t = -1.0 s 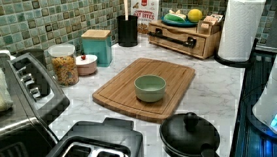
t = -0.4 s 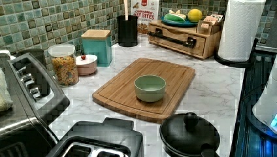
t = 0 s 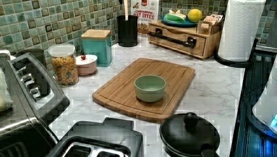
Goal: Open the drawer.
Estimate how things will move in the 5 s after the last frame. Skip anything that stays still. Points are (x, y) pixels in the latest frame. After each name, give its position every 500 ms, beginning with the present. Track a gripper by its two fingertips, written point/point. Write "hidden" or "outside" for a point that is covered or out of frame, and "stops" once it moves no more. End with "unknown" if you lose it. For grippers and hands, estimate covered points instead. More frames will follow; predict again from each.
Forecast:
black robot gripper: (121, 4)/(136, 0) (126, 10)/(141, 5) (138, 11)/(153, 6) (148, 13)/(163, 7) (153, 19)/(165, 12) (153, 26)/(165, 20) (155, 33)/(167, 26) (158, 41)/(170, 33) (159, 49)/(170, 40) (156, 49)/(168, 42) (150, 51)/(164, 45)

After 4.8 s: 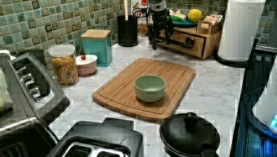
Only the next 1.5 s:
wooden drawer with black handle: (183, 39) (177, 42) (168, 46) (162, 48)
black robot gripper: (155, 49)/(168, 43) (144, 52)/(159, 46) (132, 56)/(148, 50) (125, 57)/(142, 52)

